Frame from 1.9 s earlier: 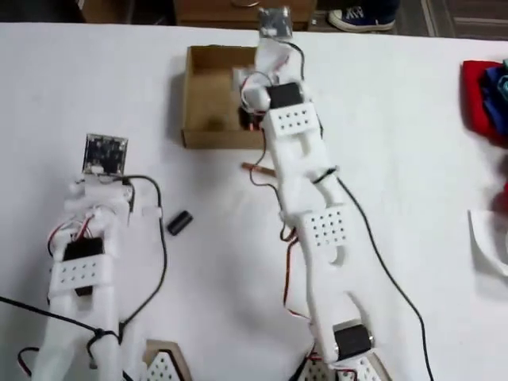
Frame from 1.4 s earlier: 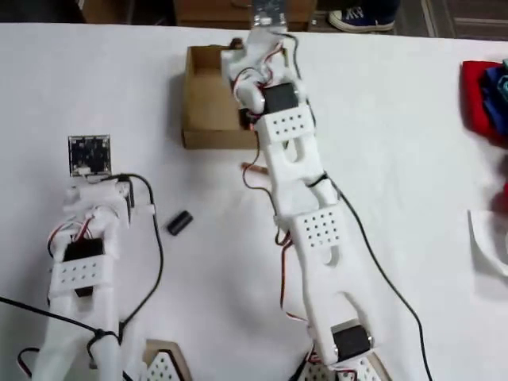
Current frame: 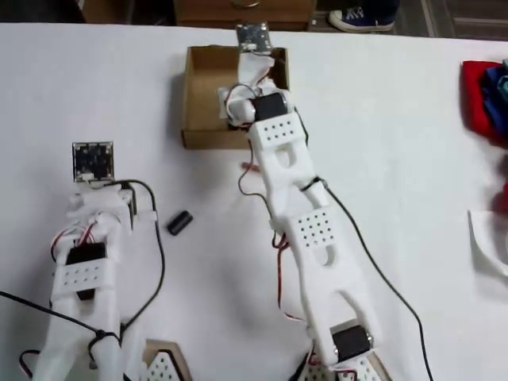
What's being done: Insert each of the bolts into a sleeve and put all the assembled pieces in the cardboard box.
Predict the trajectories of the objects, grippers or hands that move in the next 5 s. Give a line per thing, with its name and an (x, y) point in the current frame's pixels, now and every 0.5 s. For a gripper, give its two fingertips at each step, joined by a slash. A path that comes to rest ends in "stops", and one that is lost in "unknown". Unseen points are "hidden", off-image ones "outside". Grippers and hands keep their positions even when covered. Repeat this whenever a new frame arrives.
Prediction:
black sleeve: (179, 222) (179, 222) (179, 222) (179, 222) (179, 222) (181, 222) (187, 222) (188, 224) (189, 226) (191, 228) (194, 223)
left gripper: (104, 207)/(112, 207) (104, 207)/(112, 207) (97, 207)/(105, 207) (22, 227)/(28, 222) (2, 237)/(5, 231) (0, 242)/(0, 236) (0, 242)/(0, 236) (0, 242)/(0, 236) (1, 239)/(3, 233) (2, 232)/(9, 227) (0, 227)/(6, 222)
right gripper: (228, 111)/(243, 109) (253, 109)/(274, 106) (231, 152)/(251, 145) (187, 194)/(206, 183) (179, 216)/(200, 198) (181, 231)/(206, 206) (186, 233)/(210, 202) (184, 234)/(206, 204) (183, 234)/(201, 211) (188, 233)/(201, 221) (190, 228)/(202, 217)

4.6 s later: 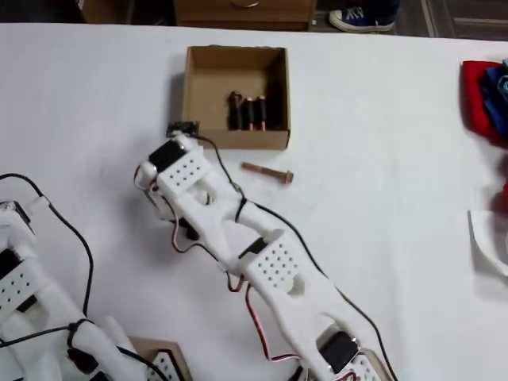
black sleeve: (192, 228) (197, 221) (217, 206) (247, 187) (276, 168) (362, 208) (411, 247) (415, 259) (423, 264) (430, 270) (431, 271)
left gripper: (2, 232)/(9, 227) (0, 227)/(6, 222) (5, 224)/(12, 220) (45, 204)/(52, 203) (85, 185)/(93, 186) (179, 168)/(181, 182) (247, 161)/(245, 184) (263, 163)/(261, 188) (268, 166)/(265, 193) (274, 170)/(270, 197) (277, 165)/(275, 181)
right gripper: (188, 233)/(201, 221) (192, 226)/(204, 215) (211, 210)/(223, 201) (239, 189)/(253, 182) (268, 168)/(283, 164) (354, 205)/(369, 207) (403, 242)/(419, 247) (408, 254)/(423, 260) (416, 259)/(430, 267) (425, 265)/(438, 273) (425, 265)/(439, 274)

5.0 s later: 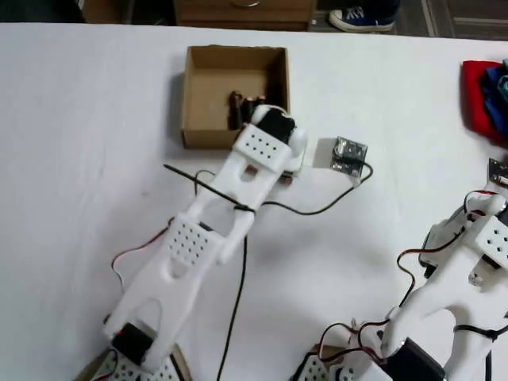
black sleeve: (431, 271) (431, 271) (431, 271) (431, 271) (431, 271) (431, 271) (431, 271) (431, 271) (412, 258) (381, 236) (349, 215)
copper bolt: (268, 175) (256, 188) (252, 193) (252, 193) (251, 193) (251, 194) (251, 194) (256, 194) (247, 174) (227, 142) (208, 110)
left gripper: (277, 165)/(275, 180) (269, 165)/(267, 177) (256, 165)/(254, 182) (249, 174)/(243, 197) (250, 181)/(242, 206) (253, 185)/(245, 210) (257, 188)/(249, 214) (261, 189)/(255, 207) (248, 171)/(249, 181) (225, 141)/(232, 149) (201, 112)/(215, 116)
right gripper: (425, 265)/(439, 274) (425, 265)/(439, 274) (425, 265)/(439, 274) (425, 265)/(439, 274) (425, 265)/(439, 274) (425, 265)/(439, 274) (425, 265)/(439, 274) (425, 265)/(439, 274) (406, 254)/(420, 261) (373, 237)/(389, 239) (341, 219)/(358, 217)

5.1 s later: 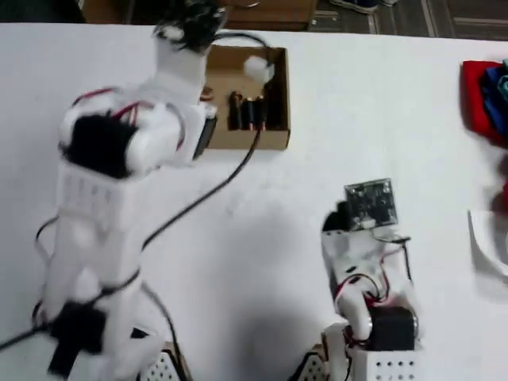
black sleeve: (343, 210) (297, 178) (281, 175) hidden hidden hidden hidden hidden hidden hidden hidden
copper bolt: (204, 103) (213, 106) (242, 111) (269, 126) (270, 151) (271, 170) hidden hidden hidden hidden hidden
left gripper: (196, 106)/(211, 110) (206, 108)/(221, 112) (235, 112)/(250, 117) (261, 129)/(274, 135) (262, 152)/(275, 159) (267, 169)/(278, 178) (217, 174)/(239, 183) (153, 176)/(188, 185) (112, 180)/(152, 187) (104, 184)/(141, 189) (95, 189)/(129, 190)
right gripper: (334, 215)/(352, 213) (288, 184)/(305, 180) (271, 181)/(289, 176) (268, 182)/(286, 175) (268, 183)/(285, 177) (268, 184)/(285, 178) (269, 153)/(285, 147) (270, 113)/(286, 109) (263, 92)/(278, 89) (244, 99)/(259, 95) (226, 105)/(241, 102)

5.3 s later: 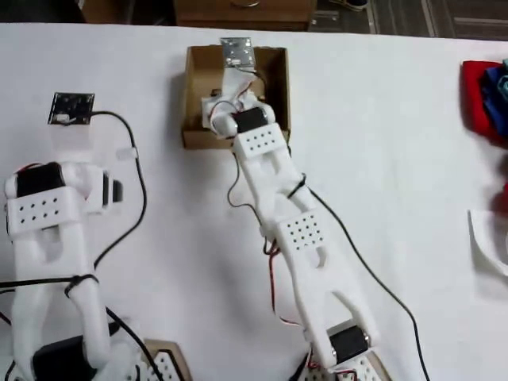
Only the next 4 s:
left gripper: (90, 192)/(121, 191) (85, 192)/(117, 191) (80, 191)/(114, 191) (91, 211)/(117, 210) (105, 235)/(123, 235) (120, 259)/(129, 260) (136, 263)/(145, 264) stops
right gripper: (214, 109)/(229, 106) (257, 89)/(275, 87) (299, 70)/(320, 68) (322, 121)/(341, 122) (340, 191)/(356, 194) (357, 260)/(371, 266) (335, 272)/(350, 273) (321, 274)/(336, 272) (321, 274)/(336, 272)

